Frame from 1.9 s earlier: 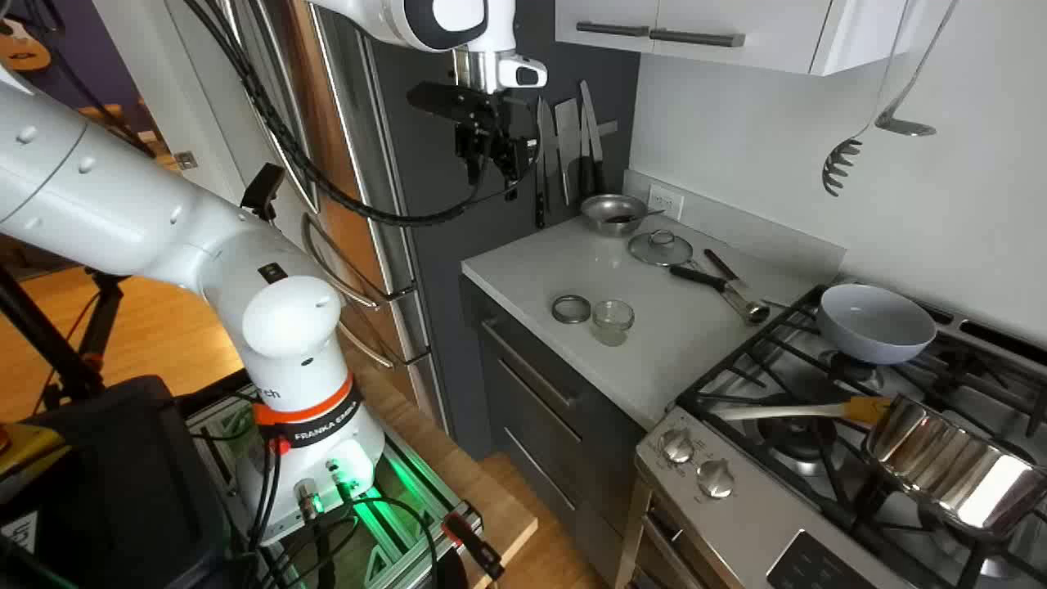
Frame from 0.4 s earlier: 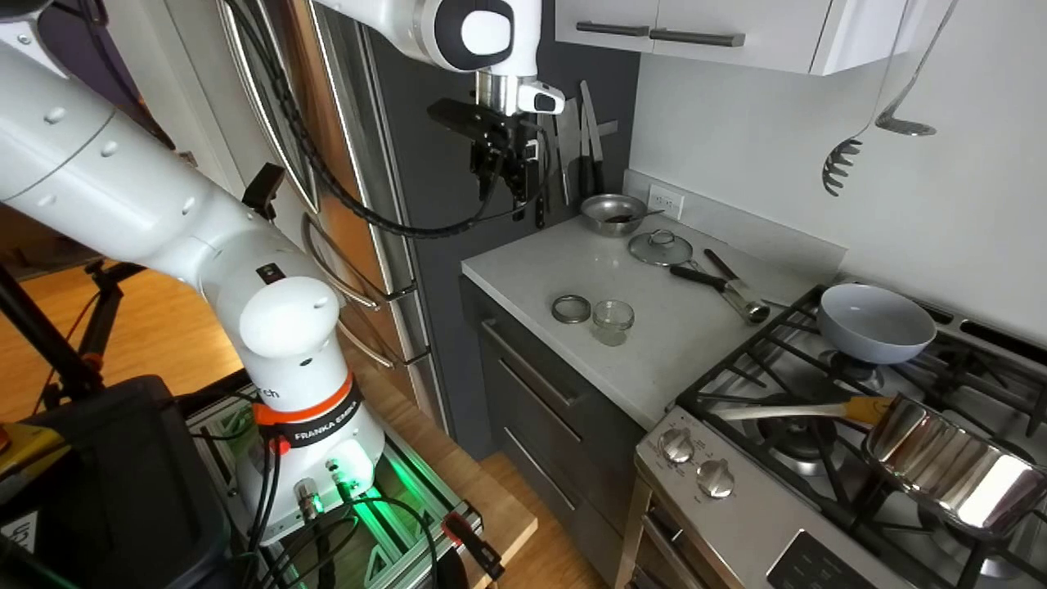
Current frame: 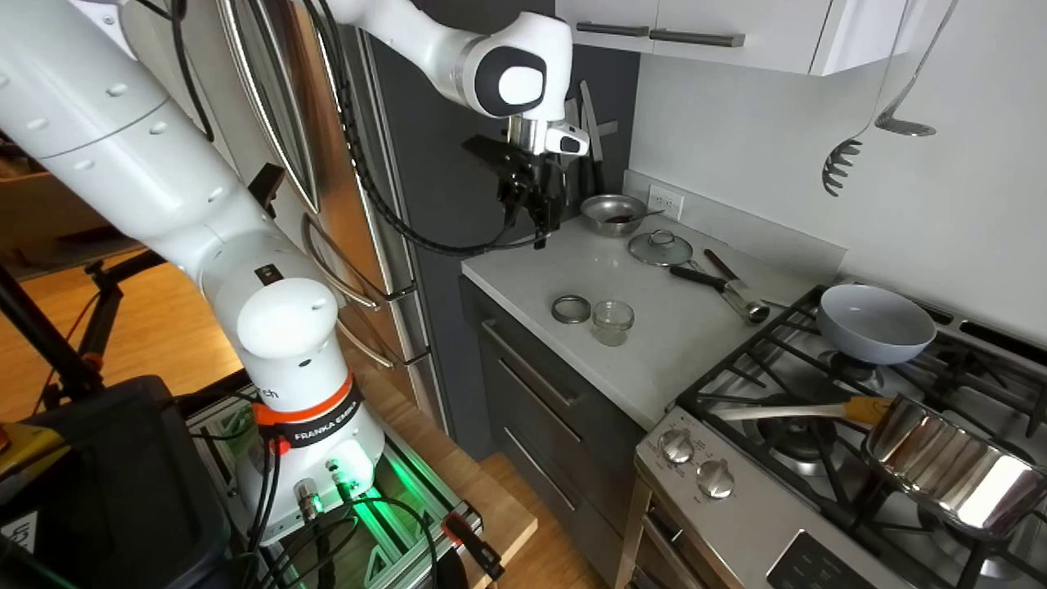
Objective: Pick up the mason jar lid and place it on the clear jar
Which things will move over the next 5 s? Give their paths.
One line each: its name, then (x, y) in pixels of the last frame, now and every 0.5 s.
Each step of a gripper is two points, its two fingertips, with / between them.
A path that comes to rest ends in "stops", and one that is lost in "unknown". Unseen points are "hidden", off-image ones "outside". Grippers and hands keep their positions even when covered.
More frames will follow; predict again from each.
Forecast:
gripper: (540, 249)/(512, 229) (551, 287)/(526, 265) (549, 299)/(525, 276) (562, 300)/(536, 280) (575, 303)/(548, 284) (578, 311)/(552, 292) stops

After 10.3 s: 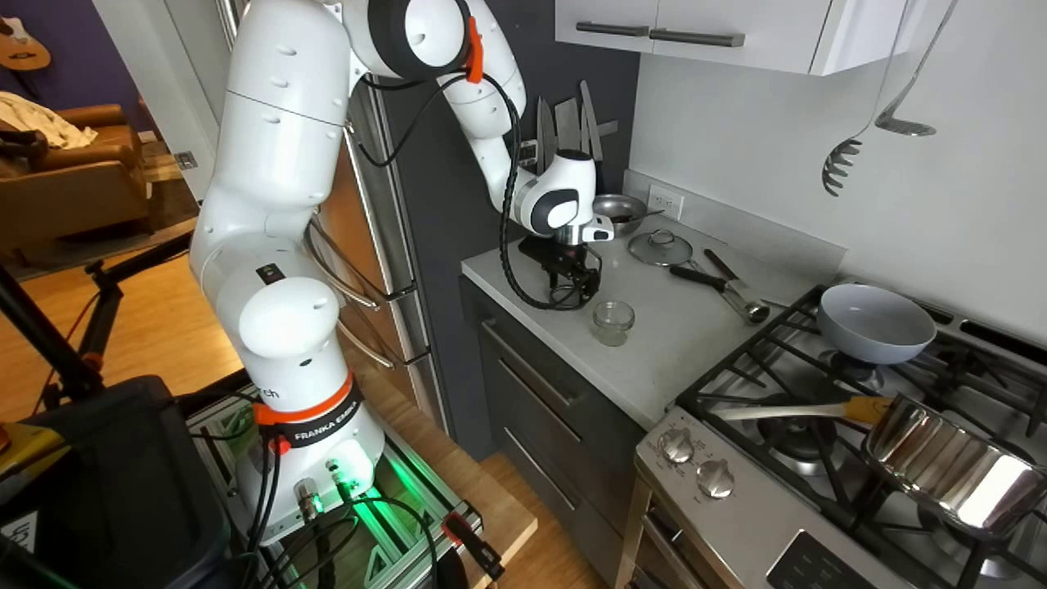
metal mason jar lid: (568, 296) (568, 296) (568, 295) (569, 295) (563, 292) (563, 286) (568, 283) (578, 288) (587, 292) (596, 296) (603, 300)
gripper: (582, 304)/(555, 288) (582, 305)/(554, 289) (584, 304)/(556, 289) (584, 304)/(556, 289) (580, 304)/(566, 297) (577, 301)/(575, 300) (586, 298)/(583, 297) (600, 302)/(597, 301) (609, 314)/(606, 312) (616, 321)/(613, 319) (623, 316)/(621, 315)

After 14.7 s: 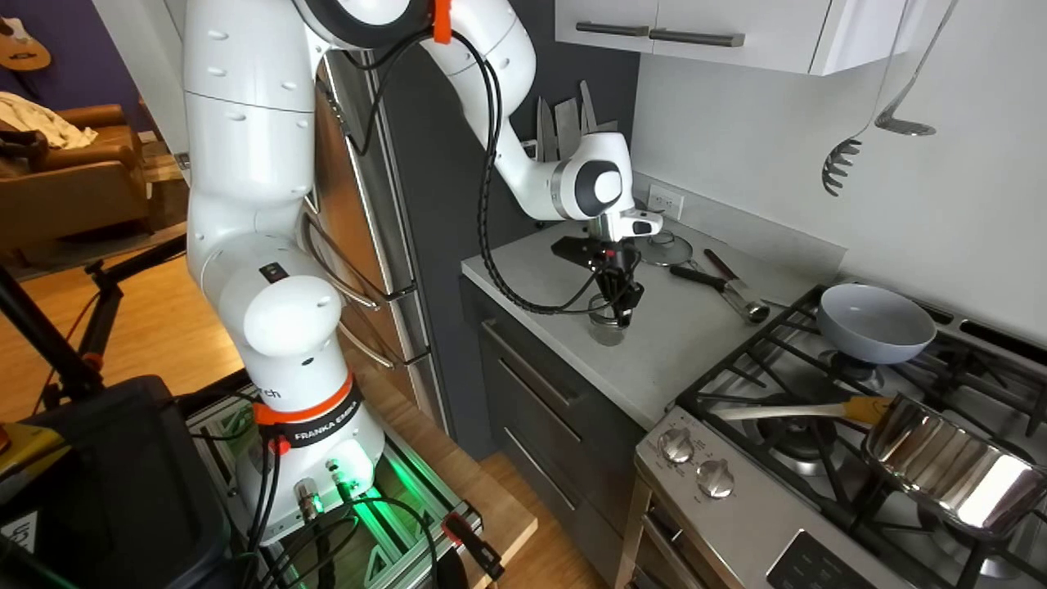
gripper: (625, 326)/(623, 324) (622, 324)/(619, 323) (624, 324)/(621, 323) (623, 326)/(621, 325) (623, 326)/(621, 325) (632, 326)/(617, 319) (637, 323)/(611, 311) (634, 321)/(608, 309) (630, 316)/(605, 304) (628, 312)/(604, 299) (623, 311)/(599, 297)

